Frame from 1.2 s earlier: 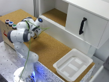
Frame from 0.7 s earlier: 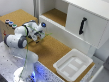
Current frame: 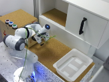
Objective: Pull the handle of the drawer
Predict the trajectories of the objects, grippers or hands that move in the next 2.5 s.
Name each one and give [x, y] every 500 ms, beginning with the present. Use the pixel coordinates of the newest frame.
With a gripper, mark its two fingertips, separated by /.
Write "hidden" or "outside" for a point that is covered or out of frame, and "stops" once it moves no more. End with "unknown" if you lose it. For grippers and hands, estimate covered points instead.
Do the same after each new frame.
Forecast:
gripper: [43, 38]/[42, 36] [45, 39]/[43, 36] [46, 39]/[42, 35] [46, 36]/[42, 32] [45, 36]/[40, 33] [46, 38]/[42, 36]

